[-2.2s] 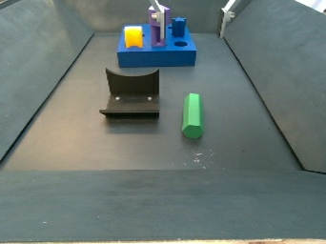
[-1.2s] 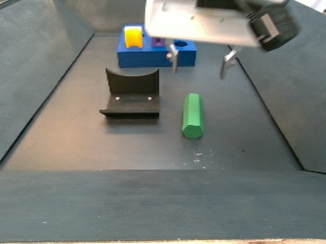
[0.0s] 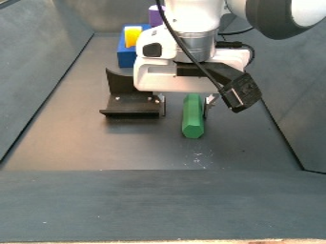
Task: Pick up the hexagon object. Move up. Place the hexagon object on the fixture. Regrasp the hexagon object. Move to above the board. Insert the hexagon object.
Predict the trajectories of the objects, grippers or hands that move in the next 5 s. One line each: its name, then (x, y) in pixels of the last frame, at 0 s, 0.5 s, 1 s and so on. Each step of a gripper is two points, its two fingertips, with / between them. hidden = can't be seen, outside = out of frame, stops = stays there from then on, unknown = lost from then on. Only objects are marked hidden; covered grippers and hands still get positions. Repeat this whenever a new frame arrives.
green hexagonal peg: (193, 116) (186, 117) (185, 118) (185, 109) (187, 94) (188, 74) (185, 46) (170, 17) (150, 4) (132, 2) (128, 15)
gripper: (166, 113)/(202, 114) (176, 114)/(193, 115) (176, 114)/(192, 115) (175, 107)/(192, 108) (176, 93)/(194, 94) (177, 71)/(196, 72) (180, 41)/(202, 43) (158, 19)/(177, 22) (138, 11)/(157, 14) (122, 10)/(141, 13) (118, 23)/(138, 25)

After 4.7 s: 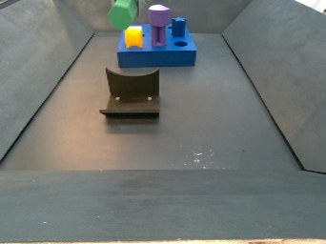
green hexagonal peg: (126, 2) (129, 24) (131, 27) (133, 42) (133, 73) (132, 79) (131, 85) stops
gripper: (117, 13)/(136, 17) (120, 23)/(140, 25) (121, 22)/(141, 22) (124, 41)/(142, 40) (124, 72)/(140, 71) (124, 81)/(139, 80) (111, 73)/(148, 72) (106, 46)/(146, 45) (105, 16)/(147, 13) (107, 8)/(149, 4) (107, 10)/(149, 5)

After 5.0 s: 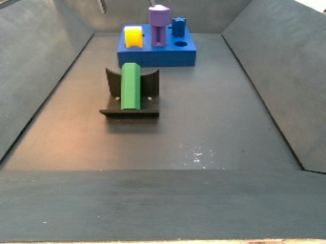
green hexagonal peg: (131, 86) (131, 86) (131, 86) (131, 86) (131, 86) (131, 86) (131, 86) (134, 85) (139, 59) (138, 34) (138, 10)
gripper: (107, 10)/(149, 5) (106, 12)/(149, 7) (106, 9)/(151, 6) (106, 6)/(152, 4) (109, 18)/(153, 14) (115, 55)/(155, 50) (117, 78)/(154, 74) (127, 78)/(144, 77) (129, 52)/(147, 50) (127, 20)/(147, 18) outside

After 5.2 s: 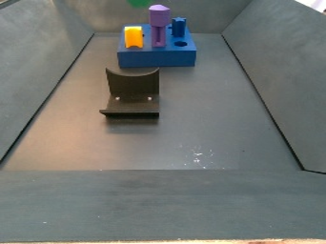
green hexagonal peg: (138, 0) hidden hidden hidden hidden hidden (180, 2) (181, 10) (182, 19) (182, 25) (181, 26)
gripper: outside outside outside outside outside outside outside (173, 6)/(184, 7) (175, 16)/(187, 18) (175, 20)/(187, 21) (175, 21)/(187, 22)

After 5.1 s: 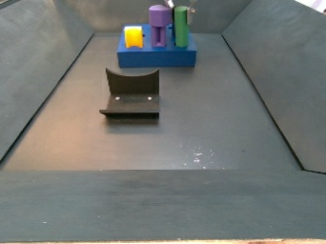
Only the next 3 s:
green hexagonal peg: (181, 26) (184, 25) (184, 25) (184, 25) (183, 26) (180, 32) (178, 38)
gripper: (175, 21)/(187, 22) (178, 20)/(190, 21) (179, 19)/(191, 21) (178, 20)/(190, 21) (175, 20)/(187, 21) (173, 28)/(186, 29) (172, 32)/(184, 33)

